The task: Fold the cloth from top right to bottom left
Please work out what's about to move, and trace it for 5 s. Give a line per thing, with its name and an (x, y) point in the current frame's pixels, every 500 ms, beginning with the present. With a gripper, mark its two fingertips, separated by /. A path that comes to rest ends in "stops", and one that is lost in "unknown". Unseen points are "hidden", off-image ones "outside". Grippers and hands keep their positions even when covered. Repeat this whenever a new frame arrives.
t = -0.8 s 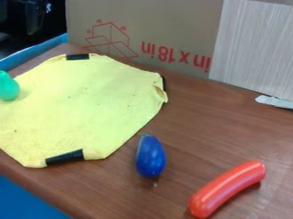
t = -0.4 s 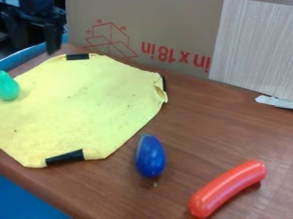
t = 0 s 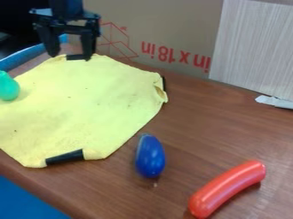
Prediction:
yellow cloth: (73, 106) (73, 106) (73, 106) (73, 106) (73, 106) (73, 106) (73, 106) (69, 106) (63, 106) (56, 106) (50, 103)
black robot gripper: (54, 57)/(87, 60) (93, 66)/(128, 68) (126, 76)/(160, 75) (146, 84)/(178, 81) (153, 87)/(180, 84) (155, 88)/(175, 87) (158, 90)/(169, 90) (142, 82)/(149, 83) (113, 67)/(120, 69) (84, 53)/(90, 54) (55, 50)/(61, 50)

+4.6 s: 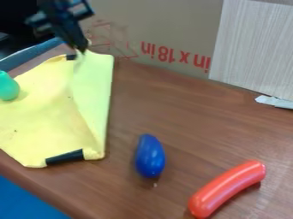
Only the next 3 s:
yellow cloth: (55, 106) (48, 103) (42, 100) (35, 95) (30, 93) (27, 98) (26, 102)
black robot gripper: (79, 50)/(84, 52) (49, 50)/(55, 50) (19, 51)/(25, 47) outside outside outside outside

